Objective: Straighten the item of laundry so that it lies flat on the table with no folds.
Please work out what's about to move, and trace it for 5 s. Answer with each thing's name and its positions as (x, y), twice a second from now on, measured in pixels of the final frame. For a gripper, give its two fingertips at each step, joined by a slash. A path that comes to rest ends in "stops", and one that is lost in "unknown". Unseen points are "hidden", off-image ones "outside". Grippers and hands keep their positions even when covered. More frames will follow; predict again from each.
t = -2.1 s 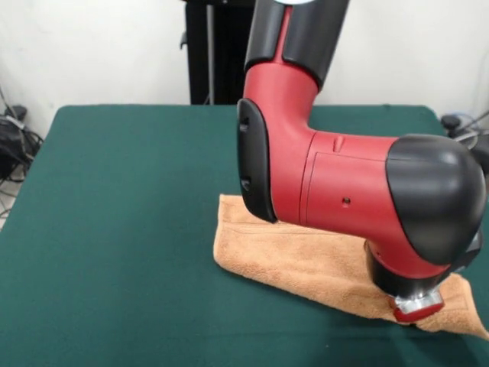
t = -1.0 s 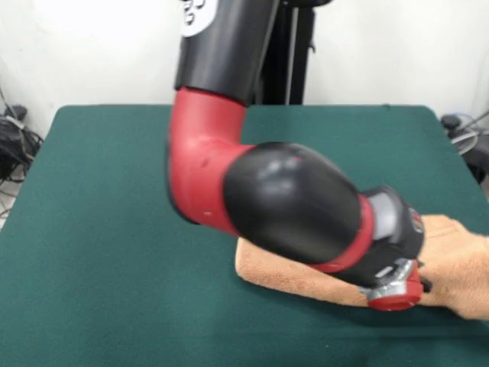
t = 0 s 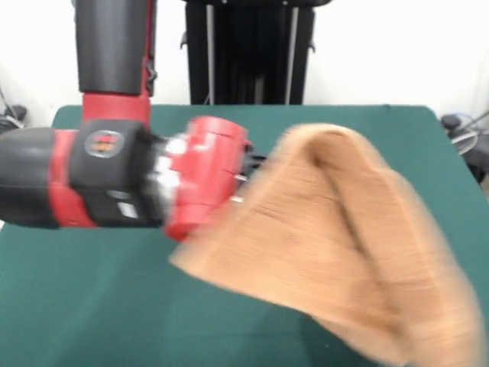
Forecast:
orange towel: (344, 245) (218, 233) (348, 252) (329, 336) (187, 332) (119, 313) (197, 276) (266, 249) (309, 234) (320, 239) (322, 241)
gripper: (310, 179)/(311, 178) (254, 143)/(254, 142) (383, 182)/(383, 181) (278, 352)/(278, 352) (152, 318)/(151, 318) (93, 281)/(93, 281) (211, 227)/(211, 226) (289, 198)/(288, 198) (336, 176)/(336, 176) (354, 204)/(354, 200) (349, 226)/(351, 205)

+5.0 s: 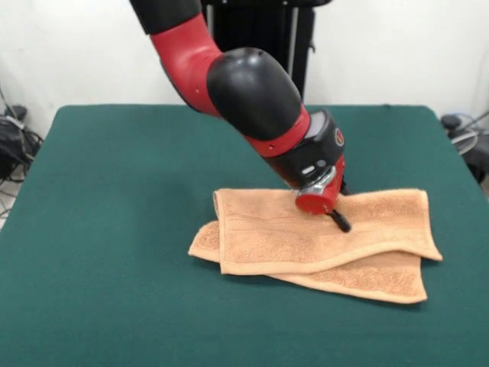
gripper: (349, 226)/(351, 205) (360, 222)/(360, 200) (399, 171)/(390, 148) (404, 121)/(392, 93) (341, 189)/(331, 159) (288, 272)/(280, 240) (262, 311)/(256, 278) (275, 286)/(267, 254) (289, 250)/(278, 218) (274, 259)/(264, 225) (270, 273)/(261, 241)

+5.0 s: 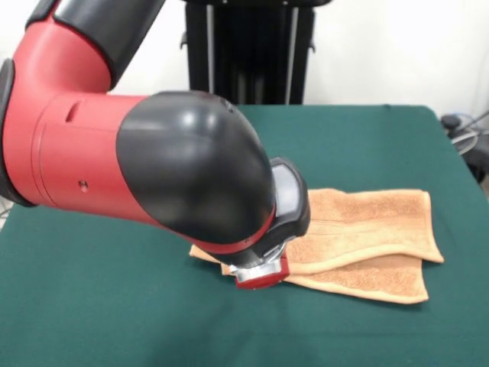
gripper: (270, 273)/(261, 241) (291, 280)/(280, 249) (345, 299)/(333, 265) (408, 295)/(395, 260) (459, 282)/(442, 246) (462, 276)/(444, 239) (427, 261)/(412, 225) (413, 265)/(400, 230) (393, 272)/(383, 240) (384, 276)/(375, 244) (381, 297)/(372, 266)

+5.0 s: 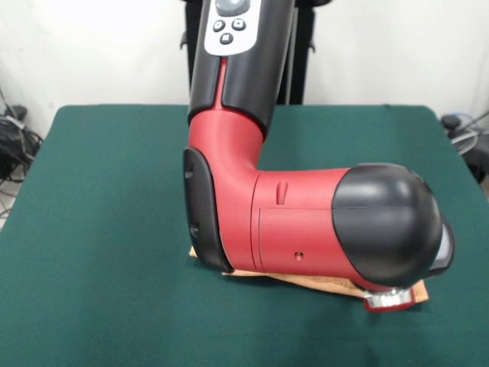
orange towel: (324, 241) (324, 241) (324, 241) (323, 241) (323, 241) (321, 240) (315, 239) (319, 269) stops
gripper: (381, 292)/(373, 261) (374, 301)/(372, 292) (373, 298)/(373, 298) (373, 295)/(373, 295) (372, 292)/(372, 292) (370, 283)/(370, 283) (346, 256)/(346, 256) (336, 261)/(334, 246) (334, 295)/(330, 260) (330, 301)/(327, 266) (346, 306)/(342, 272)

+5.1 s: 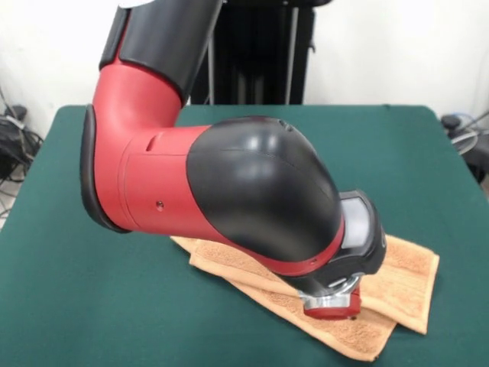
orange towel: (319, 269) (319, 269) (319, 269) (319, 268) (320, 268) (321, 267) (321, 266) (321, 265) (321, 264) (322, 262) (326, 259)
gripper: (352, 312)/(348, 277) (366, 323)/(362, 289) (372, 316)/(368, 283) (372, 311)/(370, 280) (374, 302)/(373, 286) (378, 292)/(378, 292) (378, 279)/(378, 279) (381, 246)/(381, 246) (390, 234)/(390, 234) (392, 221)/(392, 221) (394, 196)/(394, 196)

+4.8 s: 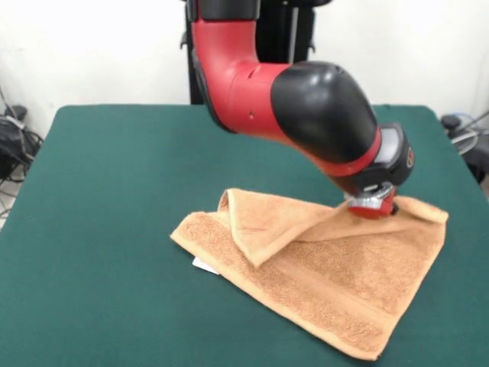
orange towel: (325, 260) (329, 256) (327, 248) (329, 236) (339, 216) (359, 185) stops
gripper: (392, 207)/(392, 207) (394, 187)/(394, 187) (388, 177)/(388, 177) (387, 175)/(387, 175) (391, 158)/(391, 158) (397, 126)/(397, 125) (398, 117)/(391, 104) (391, 116)/(385, 103) (373, 102)/(366, 86) (361, 94)/(354, 76) (354, 135)/(345, 117)

